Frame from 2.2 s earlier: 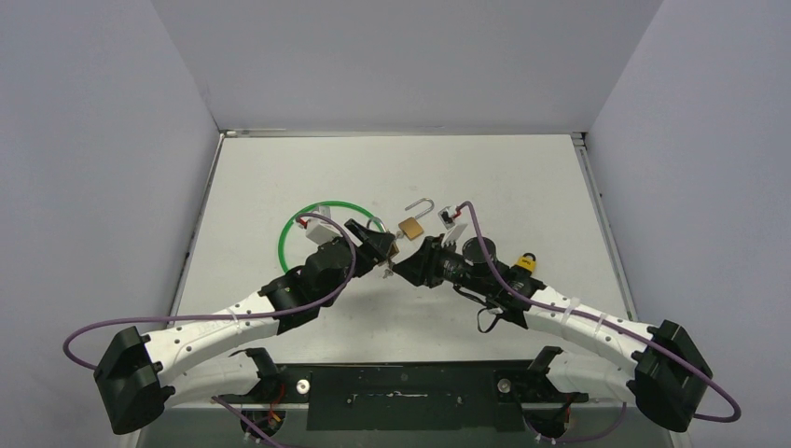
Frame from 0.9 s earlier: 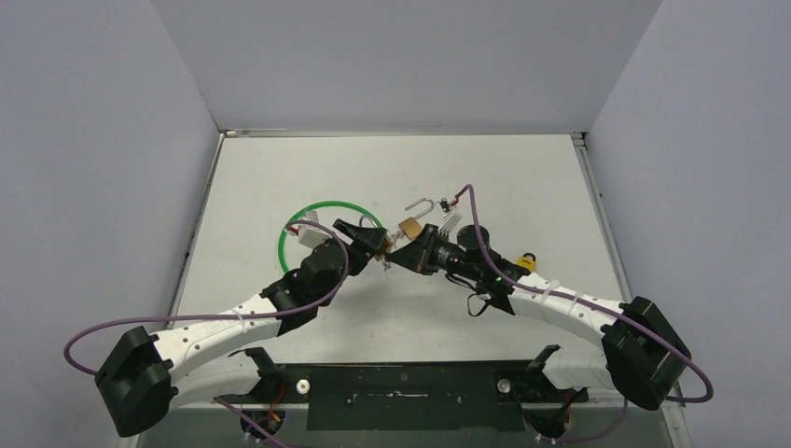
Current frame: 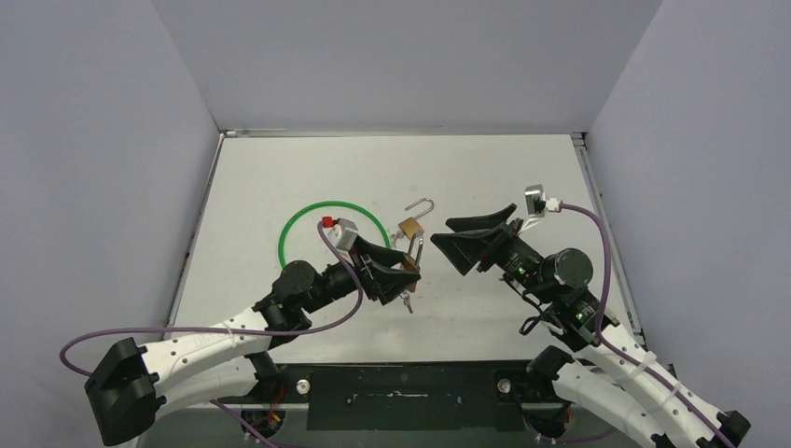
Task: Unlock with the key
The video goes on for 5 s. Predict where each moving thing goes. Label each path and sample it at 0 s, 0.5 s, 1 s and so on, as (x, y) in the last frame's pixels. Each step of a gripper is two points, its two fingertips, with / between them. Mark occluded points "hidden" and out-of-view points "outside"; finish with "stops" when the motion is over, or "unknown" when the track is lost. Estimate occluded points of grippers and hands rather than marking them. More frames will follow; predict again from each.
large brass padlock: (413, 264) (416, 276) (416, 273) (420, 281) (427, 299) (421, 301) (403, 299) (395, 300) stops
silver keys of the large brass padlock: (408, 302) (406, 302) (410, 300) (421, 306) (430, 320) (417, 325) (400, 323) (394, 324) stops
robot's left gripper: (408, 256)/(419, 271) (415, 269)/(422, 289) (415, 266)/(423, 285) (411, 259)/(425, 287) (401, 255)/(420, 277) (395, 255)/(416, 272) (382, 249)/(406, 263) (373, 249)/(399, 259) (360, 249)/(389, 257) stops
robot's right gripper: (433, 233)/(446, 221) (418, 253)/(433, 239) (416, 256)/(416, 256) (416, 259)/(417, 258) (422, 282)/(423, 281) (412, 281)/(413, 281) (389, 273)/(390, 273) (368, 277)/(381, 277) (401, 249)/(426, 246) (515, 247)/(543, 261) (512, 262)/(533, 274)

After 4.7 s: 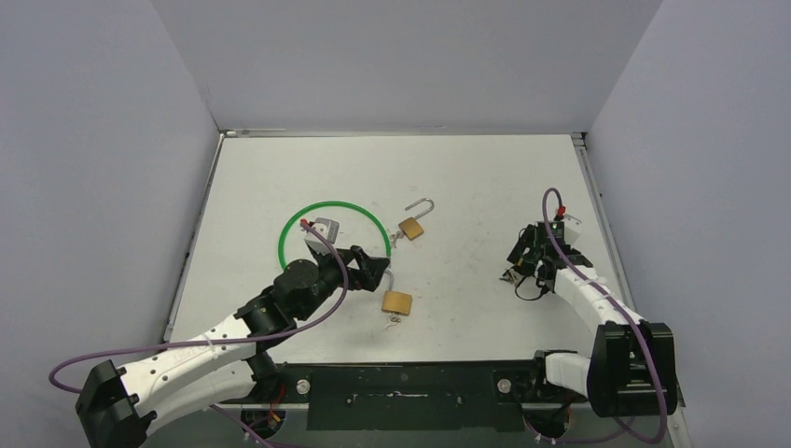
yellow and black padlock: (525, 264) hidden hidden (461, 269) stops
small silver keys on a ring: (508, 277) (508, 277) hidden hidden hidden (508, 278) (506, 283) (476, 268) (447, 261) (431, 260) (426, 263)
robot's left gripper: (358, 251)/(388, 258) (360, 251)/(389, 258) (360, 252)/(390, 259) (361, 254)/(391, 260) (363, 255)/(392, 261) (363, 256)/(393, 262) (365, 256)/(394, 262) (380, 257)/(406, 265) (410, 246)/(426, 260) (431, 253)/(433, 258) (423, 247)/(429, 260)
robot's right gripper: (516, 259)/(542, 274) (514, 261)/(529, 269) (466, 266)/(480, 269) (457, 255)/(481, 261) (503, 273)/(520, 281) (510, 274)/(515, 276) (509, 273)/(509, 273) (473, 249)/(473, 249) (438, 234)/(438, 234) (424, 243)/(424, 243) (421, 245)/(421, 245)

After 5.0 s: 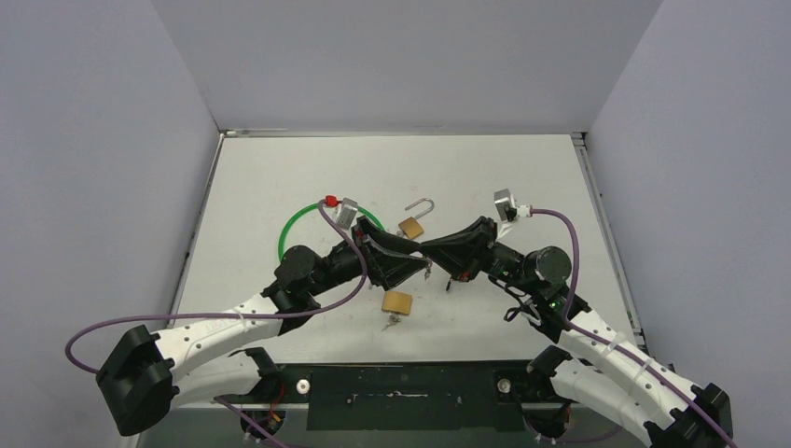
robot's left gripper: (421, 246)/(427, 260) (426, 255)/(428, 259) (428, 257)/(428, 257) (426, 252)/(426, 252) (425, 249)/(425, 249) (427, 247)/(428, 247) (423, 244)/(423, 244) (421, 242)/(422, 242) (419, 243)/(419, 243) stops
robot's right gripper: (421, 245)/(421, 245) (418, 245)/(418, 245) (418, 254)/(422, 239) (425, 264)/(429, 249) (423, 255)/(424, 254) (424, 254)/(424, 254) (425, 255)/(425, 255) (424, 259)/(424, 259) (422, 262)/(427, 249) (419, 253)/(420, 250) (426, 247)/(426, 247)

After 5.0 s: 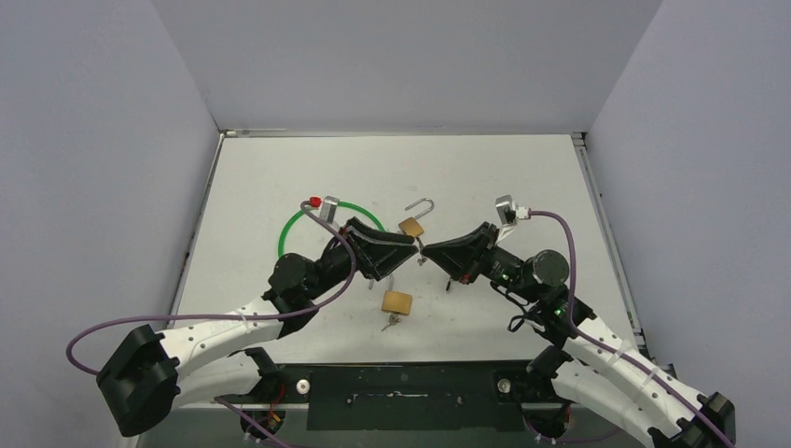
small silver keys on a ring: (421, 252) (496, 244) (530, 258) (530, 264) (522, 266) (482, 276) (474, 276) (445, 295) (433, 302) (430, 298) (428, 295)
robot's left gripper: (414, 238)/(416, 246) (413, 237)/(439, 244) (442, 261)/(474, 268) (452, 266)/(476, 271) (438, 267)/(454, 269) (409, 265)/(433, 265) (412, 264)/(428, 264) (409, 273)/(425, 271) (417, 270)/(432, 266) stops
robot's right gripper: (425, 247)/(425, 247) (494, 236)/(494, 236) (533, 258)/(533, 258) (531, 262)/(531, 262) (522, 264)/(522, 264) (484, 275)/(484, 275) (476, 274)/(476, 274) (446, 292)/(446, 292) (432, 299)/(432, 299) (430, 293)/(430, 293) (429, 287)/(429, 287)

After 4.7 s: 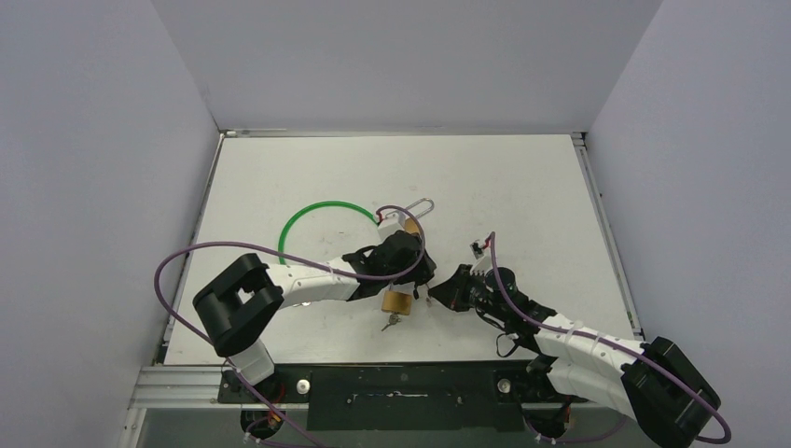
small silver keys on a ring: (429, 296) (428, 294) (428, 291) (430, 288) (442, 289) (460, 294) (466, 299) (466, 299) (465, 298) (454, 294) (434, 295)
robot's right gripper: (430, 291)/(430, 291) (429, 286)/(429, 286) (427, 283)/(427, 283) (431, 281)/(431, 281) (441, 283)/(441, 283) (464, 294)/(464, 294) (466, 296)/(466, 296) (466, 296)/(466, 296) (466, 296)/(466, 296) (454, 288)/(454, 288) (436, 293)/(436, 293)

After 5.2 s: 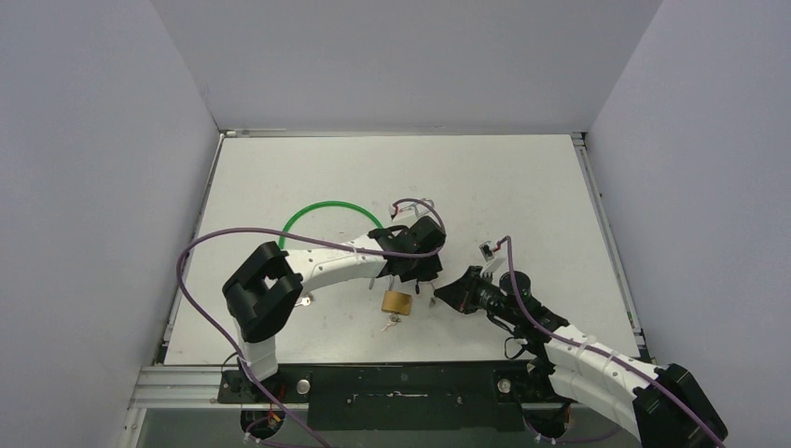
robot's right gripper: (436, 291)/(436, 291) (434, 288)/(434, 288) (434, 288)/(434, 288) (432, 287)/(432, 287) (433, 284)/(433, 284) (434, 284)/(434, 284) (429, 278)/(429, 278) (427, 277)/(428, 277) (434, 273)/(444, 273) (437, 274)/(445, 274) (437, 279)/(441, 279)

